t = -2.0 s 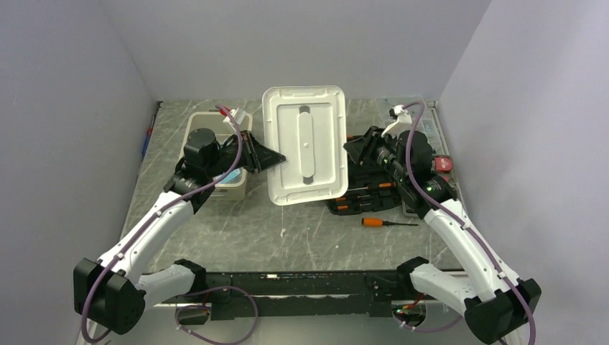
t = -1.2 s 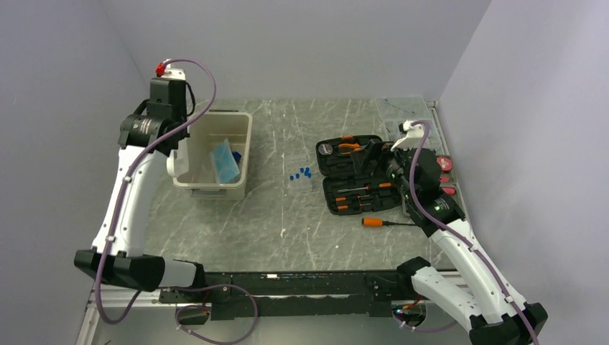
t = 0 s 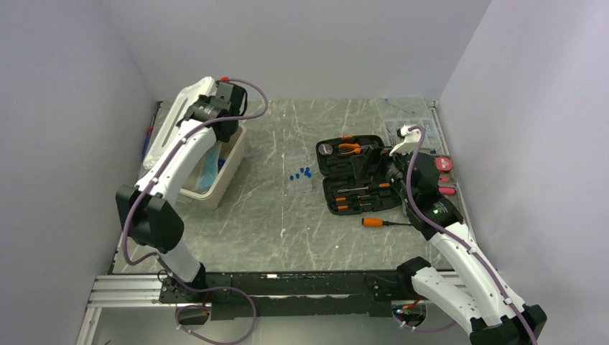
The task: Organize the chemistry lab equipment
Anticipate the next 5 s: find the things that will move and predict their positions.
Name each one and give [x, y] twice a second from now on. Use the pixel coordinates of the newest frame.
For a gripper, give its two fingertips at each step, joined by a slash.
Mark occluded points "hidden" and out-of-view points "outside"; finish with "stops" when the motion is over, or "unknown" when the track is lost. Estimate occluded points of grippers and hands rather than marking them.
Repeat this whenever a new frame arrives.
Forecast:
white plastic lid: [179, 124] [186, 138] [193, 144] [197, 152] [196, 155] [194, 155] [195, 155] [196, 155] stops
robot's left gripper: [180, 126]/[183, 127] [192, 139]/[194, 141] [198, 148]/[203, 151] [213, 155]/[227, 165] [222, 160]/[243, 169] [220, 164]/[237, 170] [220, 166]/[230, 170] [222, 166]/[232, 171] [209, 148]/[240, 152] [179, 183]/[203, 167] [176, 207]/[193, 183]

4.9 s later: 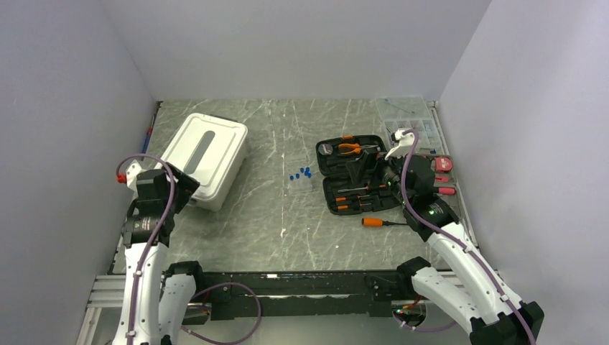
robot's left gripper: [176, 203]/[193, 180] [186, 207]/[198, 184] [185, 198]/[191, 185] [178, 199]/[185, 189] [173, 199]/[181, 190] [170, 197]/[179, 190] [169, 193]/[178, 187] [168, 188]/[177, 184] [143, 167]/[174, 156] [144, 168]/[173, 156] [150, 174]/[173, 159]
robot's right gripper: [348, 162]/[373, 159] [347, 163]/[373, 159] [347, 163]/[373, 159] [347, 163]/[372, 160] [347, 163]/[372, 160] [347, 163]/[372, 160] [347, 163]/[372, 160] [347, 163]/[372, 160] [345, 164]/[371, 160] [305, 145]/[325, 141] [259, 133]/[274, 131]

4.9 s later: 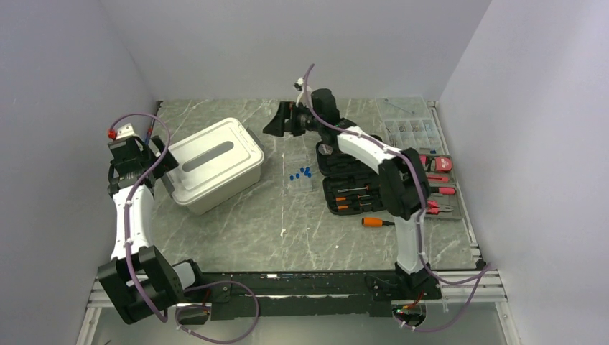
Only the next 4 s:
white plastic lid: [210, 159] [210, 159] [211, 159] [213, 160] [218, 165] stops
robot's left gripper: [147, 175]/[172, 160] [158, 166]/[170, 158] [160, 164]/[169, 158] [162, 158]/[168, 154] [174, 149]/[179, 146] [168, 157]/[187, 147] [148, 153]/[177, 143] [166, 146]/[199, 145] [162, 143]/[197, 144]
robot's right gripper: [263, 131]/[278, 130] [241, 146]/[255, 145] [245, 145]/[253, 145] [248, 150]/[257, 149] [257, 164]/[267, 166] [259, 169]/[277, 171] [271, 158]/[299, 156] [346, 138]/[375, 144] [399, 139]/[431, 151]

